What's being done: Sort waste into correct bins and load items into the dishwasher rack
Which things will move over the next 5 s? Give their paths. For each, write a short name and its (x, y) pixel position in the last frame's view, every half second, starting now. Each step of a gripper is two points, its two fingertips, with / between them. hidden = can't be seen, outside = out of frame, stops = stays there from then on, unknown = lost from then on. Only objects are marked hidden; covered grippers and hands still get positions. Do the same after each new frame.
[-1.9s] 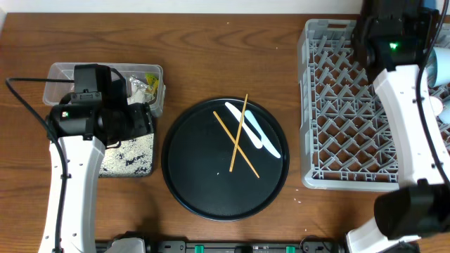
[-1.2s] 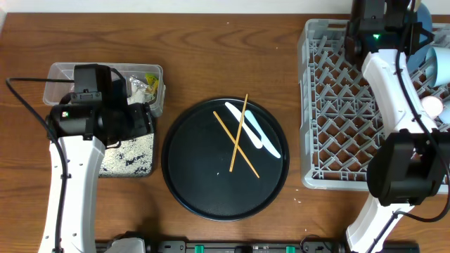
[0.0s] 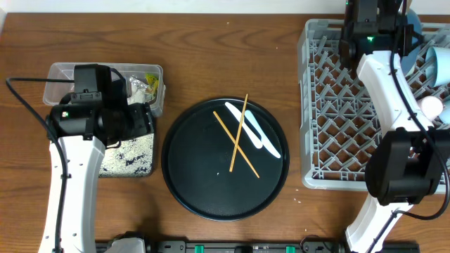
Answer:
dark blue bowl: (405, 42) (397, 46) (371, 56) hidden (341, 75) stops
robot's right gripper: (424, 40)/(424, 40) (414, 41)/(414, 41) (362, 56)/(389, 50) (339, 66)/(371, 61) (317, 66)/(353, 61) (263, 98)/(289, 85) (227, 123)/(255, 115) (225, 137)/(246, 138) (229, 137)/(243, 138) (238, 138)/(238, 138) (244, 132)/(244, 132)

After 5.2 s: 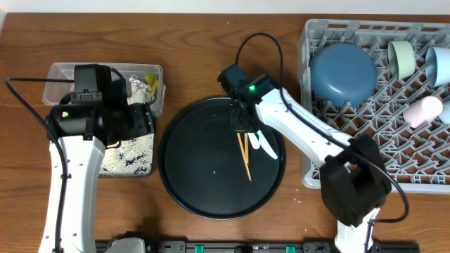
wooden chopstick: (245, 126) (269, 111) (354, 88) (400, 96) (405, 109) (395, 114) (387, 116) stops
robot's right gripper: (246, 127)/(246, 127) (271, 114)/(271, 114) (361, 87)/(361, 87) (399, 100)/(399, 100) (406, 110)/(406, 110) (397, 111)/(415, 113) (373, 101)/(394, 101) (300, 90)/(320, 86) (236, 128)/(251, 121) (233, 142)/(245, 137) (234, 143)/(238, 142)

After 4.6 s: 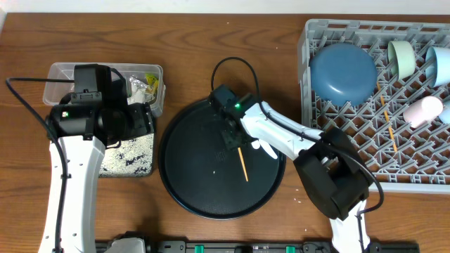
wooden chopstick: (238, 143) (236, 144) (241, 142) (288, 95) (375, 86) (409, 107) (391, 122) (383, 121) stops
robot's right gripper: (233, 143)/(245, 138) (235, 143)/(236, 143) (241, 142)/(241, 142) (289, 88)/(289, 88) (384, 83)/(384, 83) (415, 102)/(415, 102) (402, 106)/(419, 106) (386, 102)/(411, 102) (314, 88)/(335, 81) (245, 121)/(258, 114) (243, 132)/(255, 126)

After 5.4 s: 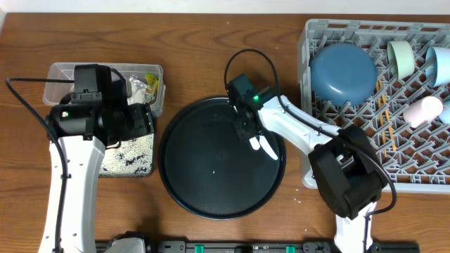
white plastic knife: (245, 123) (242, 126) (243, 126) (245, 127) (261, 106) (339, 98) (380, 110) (382, 125) (371, 135) stops
robot's right gripper: (241, 134)/(252, 129) (243, 135)/(251, 132) (248, 133)/(249, 132) (249, 133)/(250, 133) (258, 117)/(259, 116) (346, 101)/(347, 101) (392, 119)/(393, 119) (381, 131)/(385, 132) (372, 126)/(390, 128) (310, 95)/(329, 93) (258, 128)/(272, 122)

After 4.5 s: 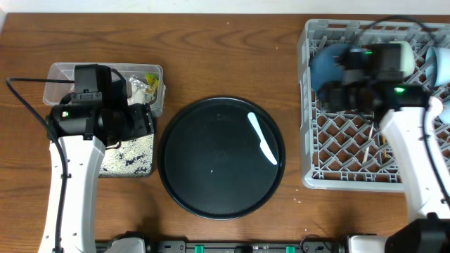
light blue plastic knife: (262, 138) (262, 138) (262, 138) (263, 136) (265, 135) (266, 136) (270, 120) (332, 111) (378, 122) (374, 128) (371, 134)
round black tray: (221, 157) (221, 157) (222, 157) (224, 157) (227, 157) (230, 156) stops
robot's right gripper: (310, 95)/(329, 93) (258, 128)/(272, 122) (253, 141)/(266, 135) (260, 137)/(267, 134) (265, 134)/(268, 133) (268, 134)/(268, 134) (269, 115)/(269, 115) (340, 106)/(340, 106) (385, 118)/(385, 118) (385, 119)/(385, 119) (372, 118)/(397, 120)

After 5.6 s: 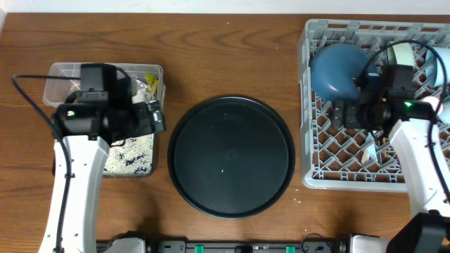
robot's left gripper: (130, 125)/(165, 117) (156, 118)/(191, 117) (144, 131)/(181, 131) (122, 158)/(163, 158) (116, 162)/(158, 163) stops
robot's right gripper: (329, 113)/(363, 114) (327, 82)/(364, 82) (324, 107)/(360, 110) (332, 140)/(371, 141) (330, 162)/(368, 163) (330, 164)/(368, 166) (334, 163)/(375, 164) (339, 139)/(382, 137) (330, 145)/(370, 142) stops

